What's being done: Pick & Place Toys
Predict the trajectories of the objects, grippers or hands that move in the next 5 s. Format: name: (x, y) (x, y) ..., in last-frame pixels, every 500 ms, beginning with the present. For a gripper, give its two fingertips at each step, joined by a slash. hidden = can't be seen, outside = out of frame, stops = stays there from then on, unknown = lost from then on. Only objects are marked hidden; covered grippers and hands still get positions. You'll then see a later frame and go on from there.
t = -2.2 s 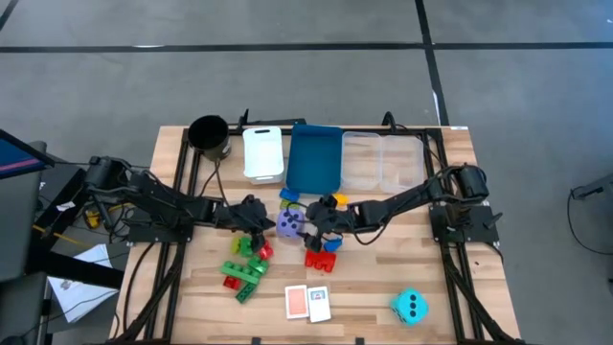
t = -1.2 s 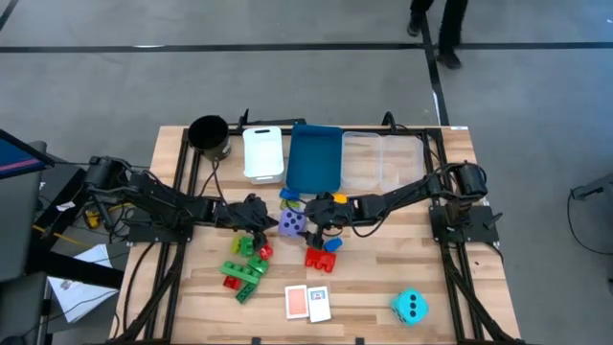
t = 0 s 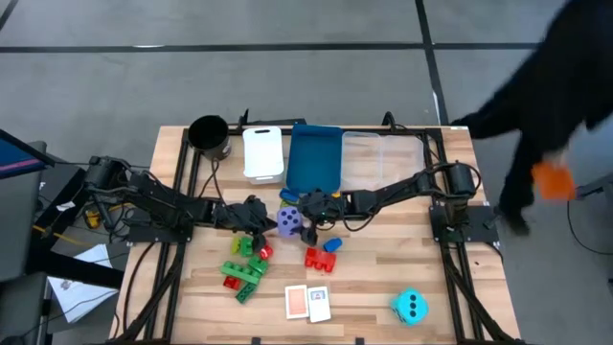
purple die: (289, 221) (288, 223) (301, 196) (314, 163) (316, 144) (318, 153) (322, 162) stops
robot's left gripper: (279, 224)/(279, 224) (269, 216)/(269, 217) (264, 211)/(264, 212) (272, 216)/(272, 216) (273, 215)/(273, 216) (273, 213)/(273, 214) (273, 213)/(273, 214) (281, 210)/(281, 210) (306, 235)/(306, 236) (316, 238)/(315, 239) (311, 231)/(311, 232)
robot's right gripper: (291, 233)/(296, 214) (291, 232)/(296, 216) (297, 215)/(303, 197) (317, 161)/(328, 145) (316, 148)/(326, 136) (313, 150)/(326, 134) (313, 145)/(327, 127) (335, 203)/(350, 180) (363, 262)/(371, 235) (392, 294)/(404, 273) (409, 317)/(429, 303)

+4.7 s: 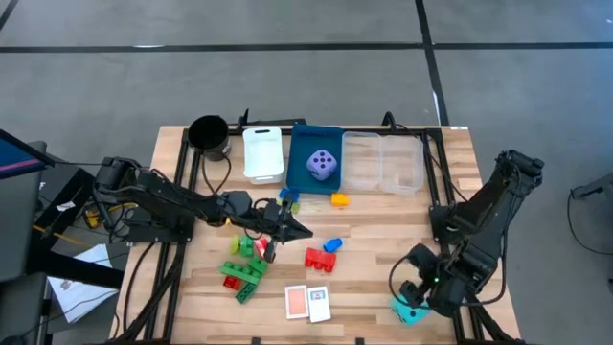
turquoise die: (409, 307) (409, 307) (399, 292) (386, 274) (369, 248) (361, 238) stops
robot's right gripper: (402, 292)/(420, 277) (413, 327)/(435, 313) (414, 310)/(434, 295) (387, 280)/(404, 264) (355, 247)/(369, 229) (343, 246)/(355, 226) (365, 254)/(376, 231) (382, 246)/(393, 225) (389, 249)/(395, 228) (389, 249)/(395, 227) (393, 239)/(398, 219)

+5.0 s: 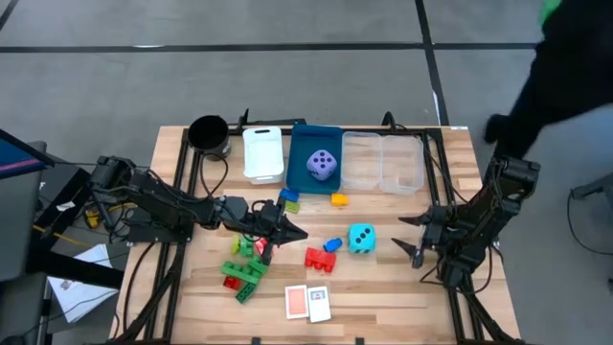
robot's left gripper: (308, 236)/(308, 237) (308, 236)/(308, 237) (308, 236)/(308, 237) (306, 244)/(306, 245) (302, 255)/(302, 256) (303, 250)/(303, 251) (306, 237)/(306, 238) stops
robot's right gripper: (393, 239)/(398, 219) (393, 235)/(398, 216) (382, 249)/(391, 228) (350, 286)/(347, 261) (353, 269)/(353, 246) (374, 252)/(373, 233) (373, 247)/(374, 228) (372, 245)/(373, 226) (373, 246)/(373, 227) (371, 246)/(371, 226) (369, 246)/(370, 223)

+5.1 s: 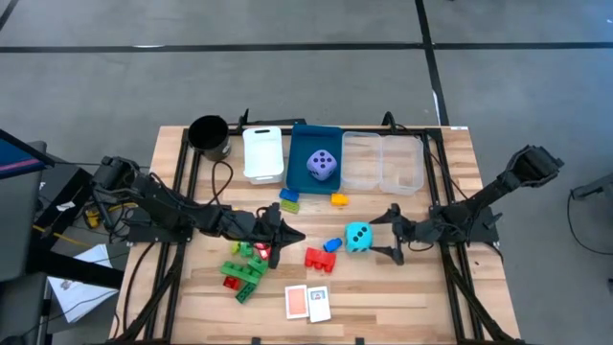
turquoise die: (358, 237) (347, 238) (338, 237) (330, 235) (318, 190) (305, 144) (304, 137) (306, 140) (313, 141) (317, 141) (318, 141)
small blue brick: (332, 244) (323, 242) (315, 242) (306, 242) stops
robot's left gripper: (306, 237)/(306, 238) (306, 236)/(306, 237) (305, 236)/(305, 237) (305, 236)/(305, 237) (302, 233)/(302, 233) (293, 228)/(293, 229) (290, 238)/(290, 239) stops
robot's right gripper: (369, 247)/(368, 223) (359, 248)/(360, 223) (340, 254)/(340, 235) (337, 242)/(339, 223) (340, 183)/(348, 166) (313, 139)/(321, 126) (300, 144)/(308, 131) (307, 145)/(316, 131) (311, 146)/(323, 128) (308, 164)/(317, 142) (324, 219)/(339, 197)

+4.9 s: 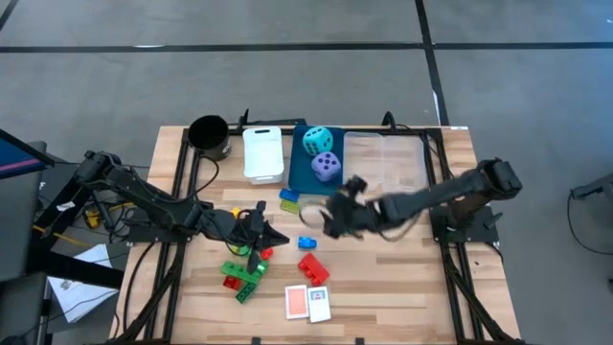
small blue brick: (306, 242) (306, 242) (306, 242) (306, 242) (306, 242) (306, 242) (306, 242) (307, 242) (301, 212) (285, 193) (268, 178)
robot's left gripper: (290, 240)/(290, 241) (292, 235)/(292, 236) (301, 242)/(301, 247) (301, 228)/(302, 246) (303, 231)/(304, 250) (302, 233)/(303, 251) (304, 237)/(305, 249) (304, 240)/(304, 249) (302, 213)/(304, 222) (262, 162)/(268, 169) (251, 153)/(259, 160)
robot's right gripper: (320, 210)/(334, 187) (334, 233)/(348, 213) (327, 241)/(340, 219) (328, 241)/(339, 219) (327, 239)/(338, 216) (326, 239)/(338, 217) (325, 240)/(337, 217) (325, 240)/(337, 217) (323, 242)/(335, 220) (321, 247)/(333, 224) (321, 247)/(333, 224)

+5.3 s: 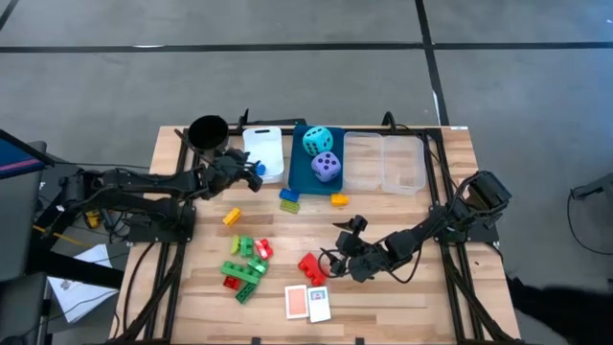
small red brick: (263, 249) (263, 249) (263, 249) (263, 249) (264, 249) (267, 250) (273, 242) (279, 208) (271, 164) (269, 157) (273, 164)
robot's left gripper: (251, 154)/(260, 161) (274, 202)/(276, 213) (270, 237)/(267, 250) (266, 236)/(260, 251) (265, 238)/(258, 255) (269, 244)/(265, 255) (276, 243)/(276, 244) (281, 208)/(281, 208) (269, 156)/(269, 157) (271, 153)/(275, 159) (266, 149)/(276, 160)

